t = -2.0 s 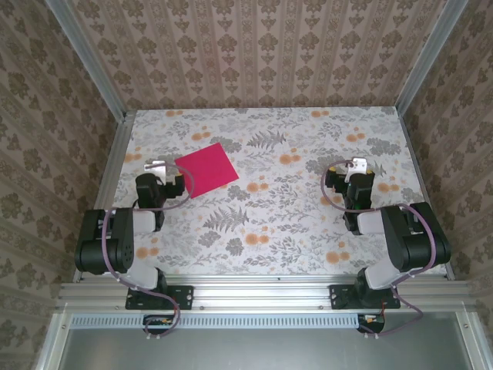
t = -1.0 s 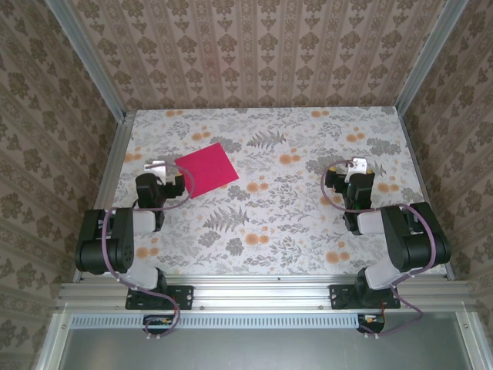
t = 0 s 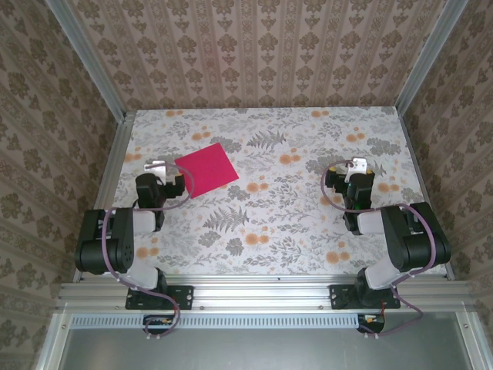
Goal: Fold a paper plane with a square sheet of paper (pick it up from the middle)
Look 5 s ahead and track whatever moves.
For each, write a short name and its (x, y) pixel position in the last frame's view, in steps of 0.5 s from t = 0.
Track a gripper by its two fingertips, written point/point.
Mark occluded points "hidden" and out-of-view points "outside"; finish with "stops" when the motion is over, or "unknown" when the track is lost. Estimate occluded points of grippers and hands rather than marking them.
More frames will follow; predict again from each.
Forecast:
red square paper sheet: (206, 170) (206, 170) (206, 170) (206, 170) (206, 170) (206, 170) (206, 170) (219, 179) (248, 196) (275, 192) (290, 178)
robot's left gripper: (151, 174)/(178, 173) (151, 174)/(178, 173) (151, 174)/(178, 173) (151, 172)/(177, 172) (132, 157)/(160, 148) (187, 154)/(210, 148) (199, 159)/(221, 153) (211, 167)/(231, 163) (254, 194)/(276, 194) (231, 180)/(255, 175) (194, 191)/(219, 183)
robot's right gripper: (335, 167)/(362, 169) (334, 167)/(361, 169) (329, 171)/(356, 170) (326, 156)/(351, 159) (287, 175)/(305, 178) (270, 186)/(288, 187) (266, 184)/(284, 185) (271, 191)/(290, 193) (290, 201)/(310, 204) (278, 211)/(294, 213) (250, 175)/(266, 177)

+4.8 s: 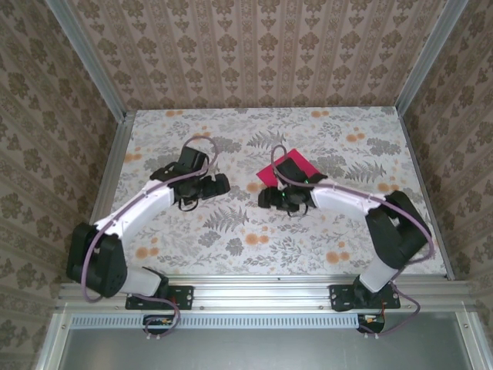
red square paper sheet: (290, 176) (291, 182) (293, 189) (297, 224) (296, 221) stops
robot's left gripper: (202, 194)/(226, 185) (184, 190)/(210, 184) (178, 188)/(205, 183) (181, 190)/(207, 186) (197, 195)/(221, 192) (206, 195)/(229, 192) stops
robot's right gripper: (262, 201)/(277, 203) (252, 164)/(267, 167) (255, 184)/(269, 185) (263, 232)/(275, 228) (276, 201)/(291, 200) (261, 205)/(275, 204) (276, 194)/(295, 192) (282, 206)/(302, 205) (282, 214)/(304, 213) (280, 215)/(301, 216) (279, 215)/(300, 215)

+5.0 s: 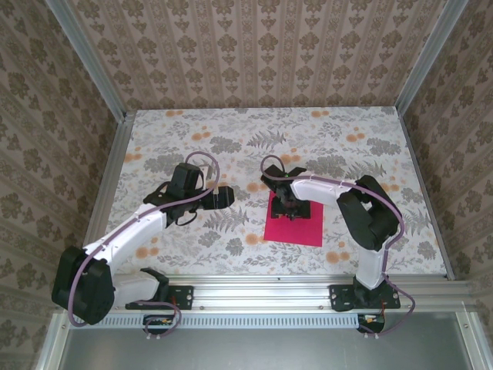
red square paper sheet: (294, 218) (294, 218) (294, 218) (294, 218) (294, 218) (296, 219) (297, 219) (297, 219) (284, 212) (272, 210) (272, 216)
robot's left gripper: (209, 196)/(232, 193) (209, 196)/(232, 194) (209, 196)/(232, 194) (207, 194)/(231, 192) (206, 194)/(230, 191) (206, 193)/(230, 191) (206, 193)/(230, 191) (212, 197)/(236, 196) (212, 195)/(236, 194) (211, 193)/(235, 191) (227, 200)/(247, 200)
robot's right gripper: (279, 215)/(300, 215) (280, 215)/(300, 214) (280, 217)/(302, 216) (280, 218)/(299, 217) (280, 217)/(296, 216) (282, 217)/(294, 216) (282, 214)/(305, 211) (281, 218)/(303, 216) (285, 217)/(298, 215) (263, 203)/(272, 205) (275, 213)/(286, 218)

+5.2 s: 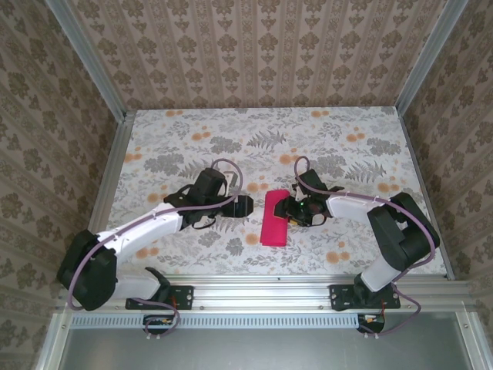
robot's left gripper: (234, 203)/(253, 203) (240, 205)/(252, 204) (244, 207)/(252, 206) (249, 207)/(256, 207) (250, 206)/(257, 205) (251, 207)/(258, 207) (254, 205)/(260, 205) (269, 208)/(269, 208) (271, 213)/(271, 213) stops
robot's right gripper: (275, 214)/(287, 218) (273, 214)/(287, 219) (275, 216)/(289, 219) (277, 216)/(292, 220) (278, 215)/(293, 220) (278, 215)/(293, 220) (278, 216)/(293, 220) (278, 216)/(293, 220) (278, 216)/(293, 220) (278, 216)/(293, 220) (281, 212)/(299, 216)

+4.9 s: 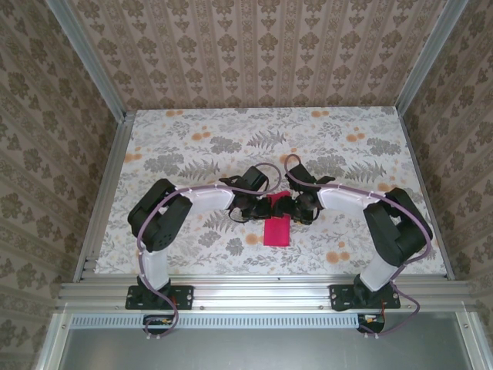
robot's right gripper: (277, 214)/(294, 219) (280, 210)/(284, 211) (283, 219)/(286, 221) (283, 219)/(287, 221) (284, 230)/(288, 232) (283, 229)/(287, 231) (283, 239)/(287, 241) (285, 243)/(289, 245) (283, 209)/(287, 211) (282, 213)/(285, 215) (281, 203)/(285, 205)

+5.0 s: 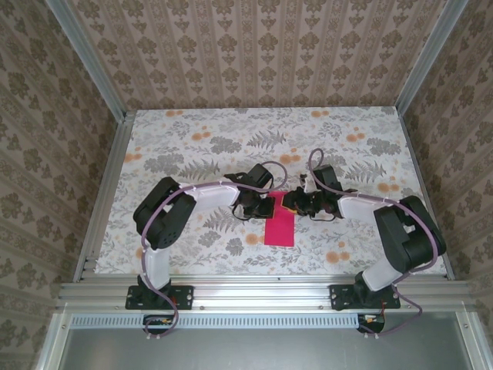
robot's right gripper: (281, 203)/(285, 205) (284, 207)/(288, 209) (284, 203)/(287, 205) (286, 195)/(290, 197) (289, 197)/(293, 199) (290, 193)/(293, 195) (293, 188)/(296, 190) (284, 217)/(287, 219) (285, 224)/(289, 226) (287, 234)/(291, 236) (287, 243)/(291, 246)

